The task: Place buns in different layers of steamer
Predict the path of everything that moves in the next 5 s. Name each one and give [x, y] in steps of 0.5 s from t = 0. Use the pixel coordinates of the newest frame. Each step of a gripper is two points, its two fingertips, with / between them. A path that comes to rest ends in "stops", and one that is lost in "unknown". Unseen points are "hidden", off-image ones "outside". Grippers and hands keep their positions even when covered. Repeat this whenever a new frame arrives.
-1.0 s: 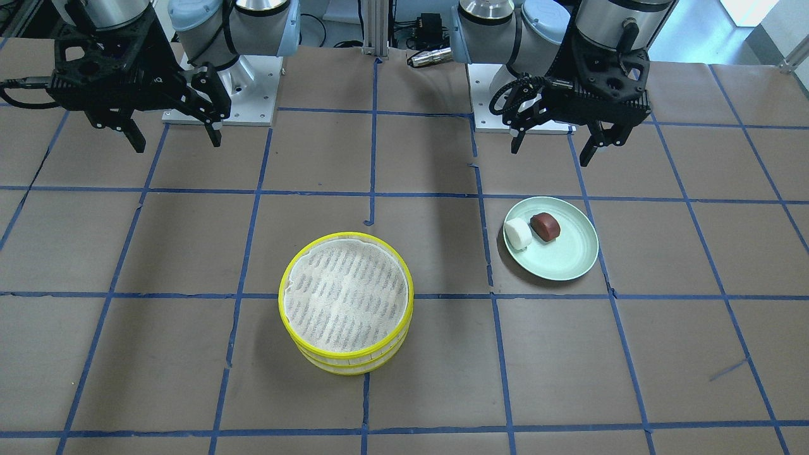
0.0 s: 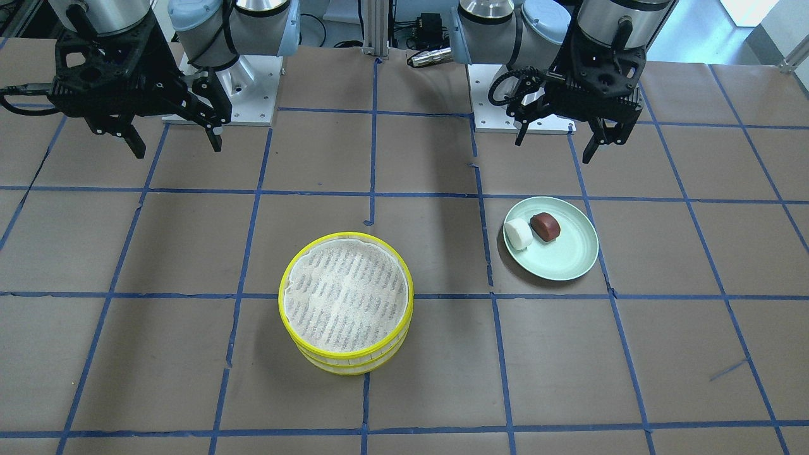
yellow-rimmed steamer layer: [346, 298] [346, 298] [346, 298] [346, 298] [326, 294] [305, 289] [271, 287] [217, 291] [219, 285] [237, 275] [264, 269]
white bun: [517, 234] [517, 234] [517, 234] hidden hidden hidden [488, 267] [420, 279] hidden hidden [372, 269]
robot's left gripper: [579, 160]/[518, 145] [564, 194]/[514, 180] [544, 224]/[501, 211] [540, 227]/[501, 217] [530, 230]/[494, 221] [529, 230]/[517, 228] [504, 252]/[500, 252] [410, 268]/[406, 268] [367, 276]/[357, 278] [421, 274]/[376, 277] [540, 241]/[492, 239]
robot's right gripper: [216, 149]/[147, 155] [246, 224]/[181, 232] [279, 292]/[226, 298] [304, 295]/[263, 301] [288, 296]/[282, 297] [278, 291]/[273, 291] [207, 292]/[202, 293] [150, 301]/[144, 302] [148, 300]/[143, 302] [151, 295]/[145, 296] [202, 274]/[197, 274]

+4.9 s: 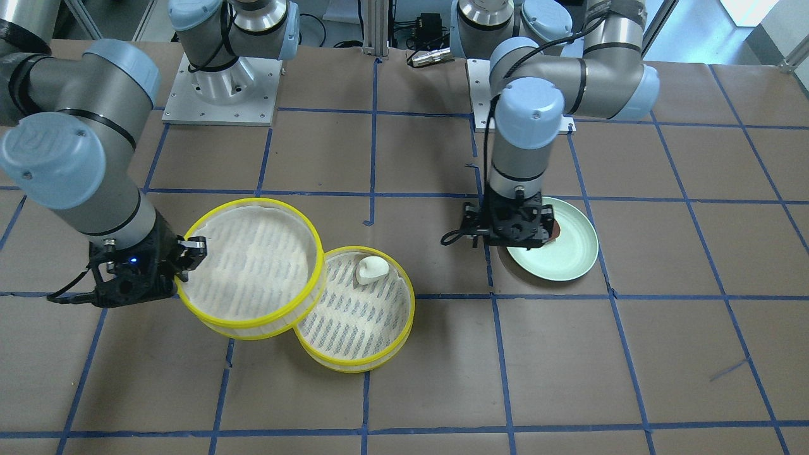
yellow-rimmed steamer layer: [250, 267] [314, 279] [354, 289] [353, 296] stops
brown bun: [545, 226] [545, 226] [545, 226] [549, 228] [490, 244] [431, 261] [374, 277] [352, 284] [330, 292] [315, 297] [315, 297]
robot's left gripper: [516, 250]/[467, 249] [582, 226]/[537, 224] [574, 230]/[534, 228] [557, 224]/[540, 224] [555, 220]/[547, 219] [472, 237]/[467, 236] [370, 273]/[361, 273] [378, 275]/[328, 272] [426, 283]/[371, 275] [536, 232]/[478, 222] [562, 150]/[502, 139]
robot's right gripper: [181, 276]/[176, 277] [269, 281]/[264, 281] [290, 286]/[285, 286] [290, 291]/[285, 291] [291, 290]/[285, 290] [294, 290]/[247, 289] [225, 239]/[164, 238] [228, 139]/[163, 145] [233, 132]/[170, 144] [229, 143]/[164, 156] [224, 143]/[158, 151]

